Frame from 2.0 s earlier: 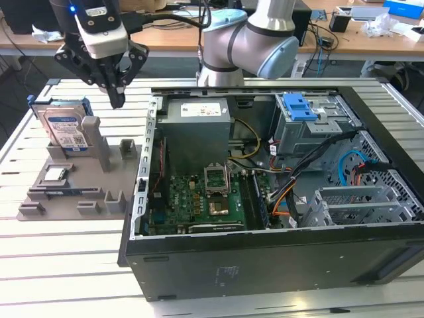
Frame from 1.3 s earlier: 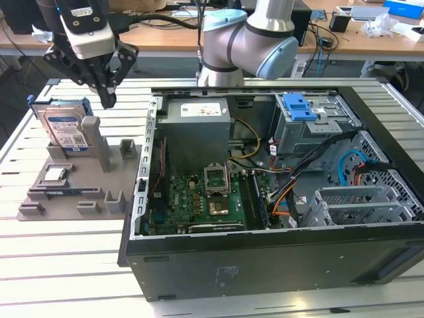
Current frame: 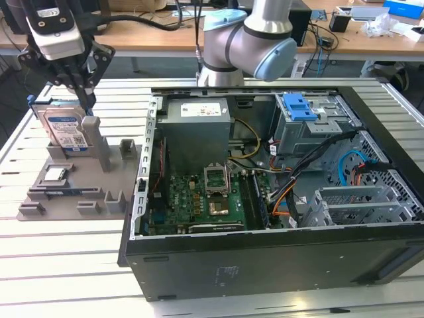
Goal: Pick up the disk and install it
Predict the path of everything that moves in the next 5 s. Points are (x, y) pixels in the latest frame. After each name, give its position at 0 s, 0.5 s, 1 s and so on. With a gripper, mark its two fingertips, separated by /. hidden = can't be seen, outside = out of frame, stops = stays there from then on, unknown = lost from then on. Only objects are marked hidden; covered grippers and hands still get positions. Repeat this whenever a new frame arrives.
gripper: (89, 106)/(88, 106) (75, 106)/(75, 106) (66, 106)/(66, 106) (58, 106)/(58, 106) (44, 107)/(44, 107) (42, 104)/(42, 104) (38, 103)/(38, 103) (28, 103)/(28, 103) (27, 99)/(27, 99) (30, 95)/(29, 95) (29, 95)/(29, 95)

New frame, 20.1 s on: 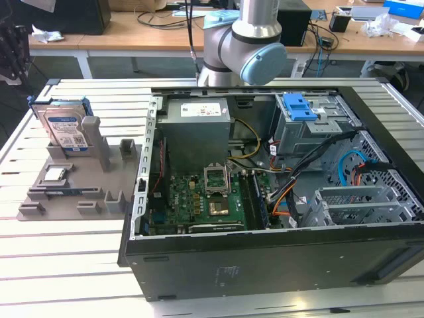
gripper: (26, 95)/(26, 95) (26, 95)/(26, 95) (29, 91)/(23, 99) (31, 87)/(20, 101) (31, 87)/(20, 101) (37, 83)/(26, 97) (41, 86)/(31, 99) (45, 90)/(35, 103) (49, 94)/(40, 107) (52, 99)/(45, 112) (54, 104)/(47, 117)

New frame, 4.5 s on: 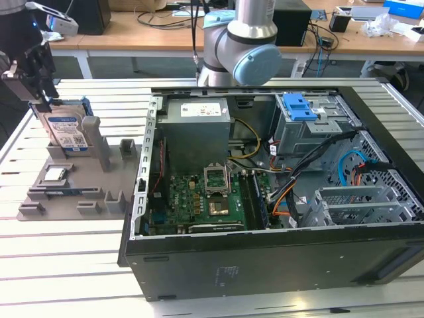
gripper: (52, 99)/(45, 112) (54, 104)/(47, 117) (56, 109)/(49, 122) (57, 112)/(51, 125) stops

